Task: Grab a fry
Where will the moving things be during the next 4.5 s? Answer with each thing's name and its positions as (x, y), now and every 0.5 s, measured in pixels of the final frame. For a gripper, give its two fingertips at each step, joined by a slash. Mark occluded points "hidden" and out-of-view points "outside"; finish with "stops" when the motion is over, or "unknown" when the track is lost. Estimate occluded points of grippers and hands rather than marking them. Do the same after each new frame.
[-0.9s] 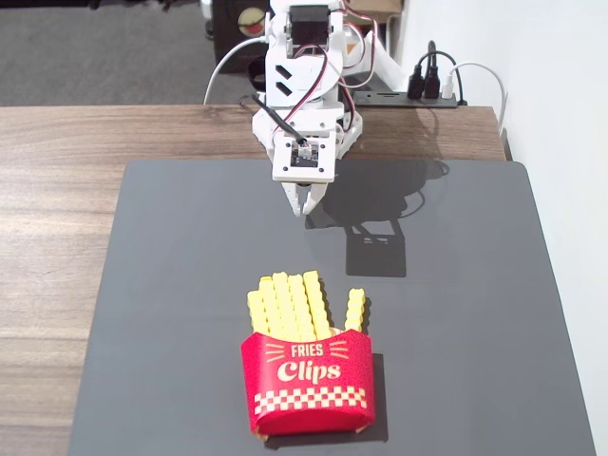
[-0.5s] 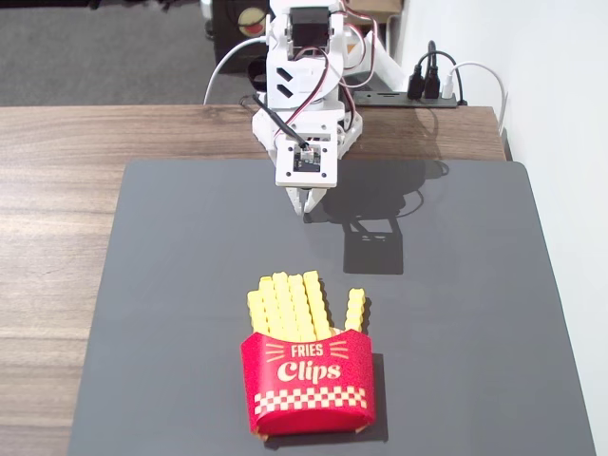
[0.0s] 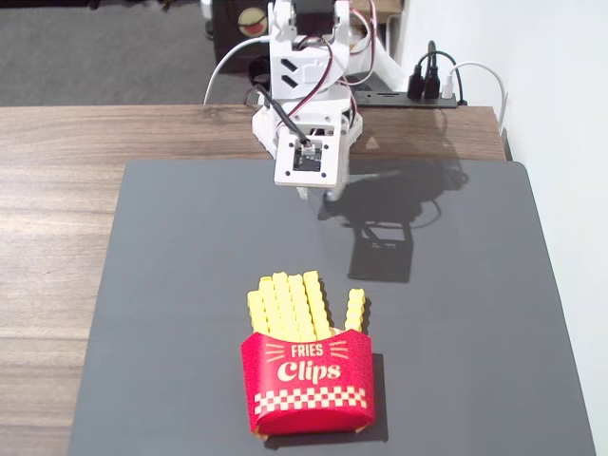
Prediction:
yellow crinkle fry: (351, 336) (351, 336) (351, 336) (351, 336) (351, 336) (356, 331) (361, 325) (341, 275) (328, 227) (316, 208)
gripper: (308, 200)/(325, 201) (317, 215)/(367, 217) (342, 269)/(393, 270) (342, 300)/(389, 302) (346, 315)/(372, 316) (349, 316)/(357, 316) (358, 294)/(367, 295) (336, 242)/(344, 243) (323, 195)/(331, 195) (308, 182)/(316, 182)

